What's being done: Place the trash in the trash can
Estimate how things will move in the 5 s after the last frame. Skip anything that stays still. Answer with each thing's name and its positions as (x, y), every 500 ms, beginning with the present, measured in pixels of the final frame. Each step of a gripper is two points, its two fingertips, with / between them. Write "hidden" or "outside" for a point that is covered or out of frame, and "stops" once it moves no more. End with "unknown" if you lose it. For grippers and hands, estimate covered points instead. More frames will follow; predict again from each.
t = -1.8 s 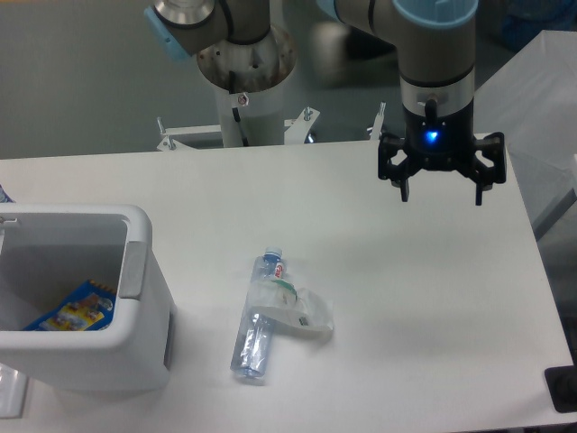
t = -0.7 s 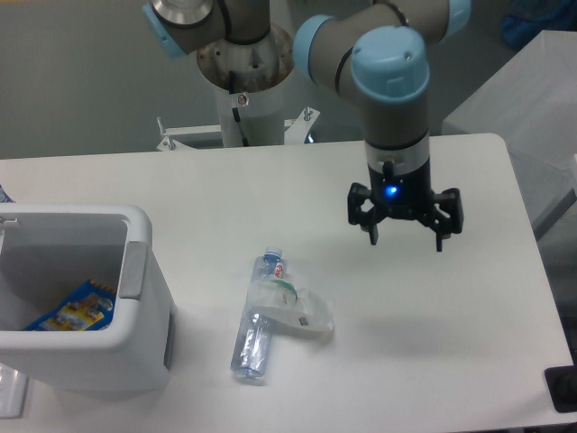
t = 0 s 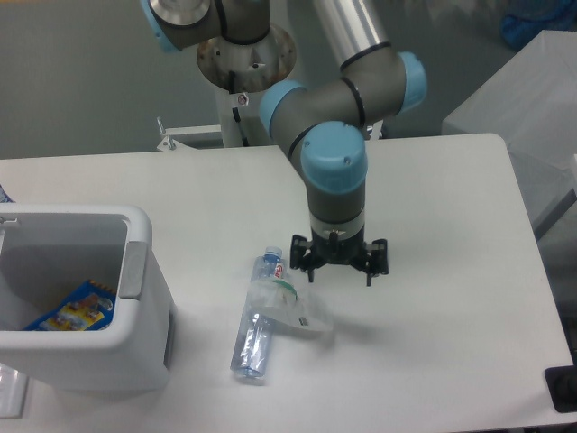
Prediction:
clear plastic wrapper: (294, 308) (294, 308) (294, 308) (294, 308) (295, 309) (301, 309) (308, 307) (276, 297) (226, 286) (155, 274) (97, 276)
gripper: (369, 280)/(316, 276) (356, 302)/(304, 310) (359, 315)/(308, 328) (339, 327)/(302, 338) (327, 331)/(313, 335) (327, 335)/(325, 335) (344, 341)/(343, 342) (313, 310)/(311, 310) (262, 293)/(260, 293) (186, 270)/(183, 270) (105, 264)/(101, 264)

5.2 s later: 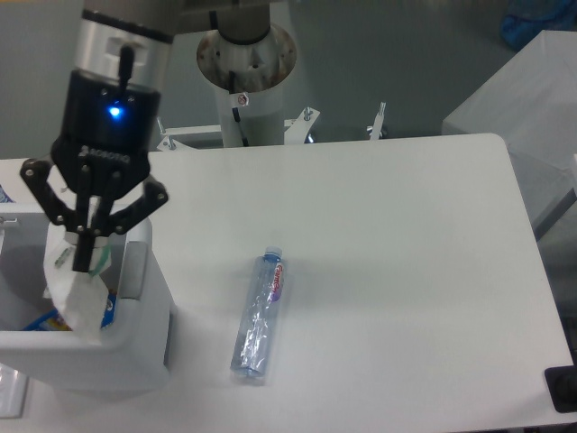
clear plastic wrapper: (77, 282) (69, 278) (71, 278) (79, 292) (88, 312) stops
gripper: (85, 267)/(82, 267) (36, 268)/(33, 268) (49, 275)/(35, 273) (76, 280)/(7, 268) (207, 266)/(123, 263) (375, 282)/(307, 294) (411, 306)/(351, 329) (397, 311)/(335, 322) (394, 325)/(333, 331) (346, 338)/(287, 339) (321, 336)/(266, 331)

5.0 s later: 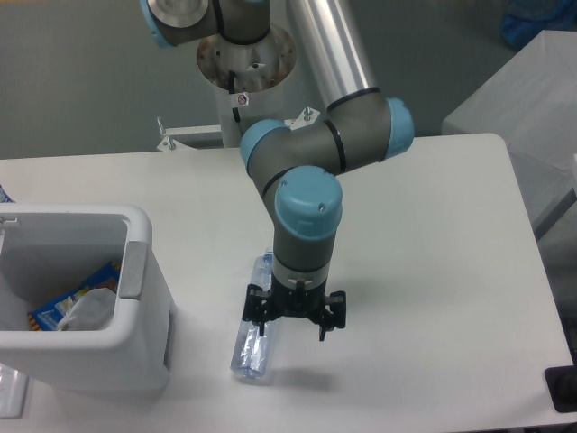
clear plastic bottle: (259, 316) (259, 316) (259, 316) (259, 316) (259, 316) (259, 316) (260, 317) (261, 318) (271, 324) (288, 330) (278, 309)
gripper: (321, 336)/(266, 331) (294, 349)/(242, 341) (281, 363)/(231, 353) (273, 364)/(224, 354) (273, 364)/(224, 354) (272, 366)/(226, 357) (266, 367)/(235, 361) (267, 369)/(236, 363) (283, 371)/(250, 364) (306, 370)/(267, 360) (300, 355)/(251, 346)

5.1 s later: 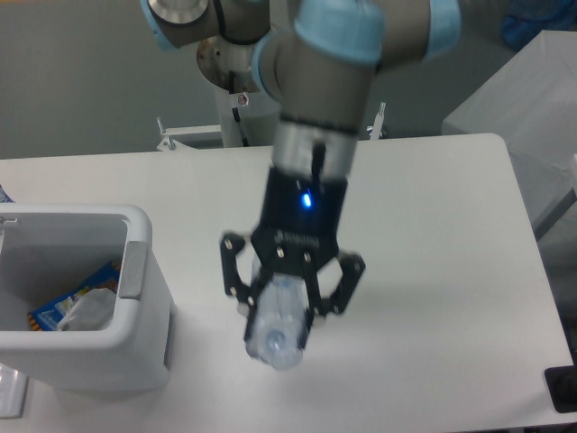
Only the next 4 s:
clear plastic bottle: (276, 305) (180, 250) (83, 244) (68, 255) (52, 265) (47, 274) (49, 291) (66, 290) (88, 283)
gripper: (297, 343)/(246, 335) (190, 280)/(134, 265) (68, 272)/(15, 251) (7, 302)/outside outside (3, 321)/outside (23, 331)/outside (46, 320)/outside (229, 304)/(150, 288)

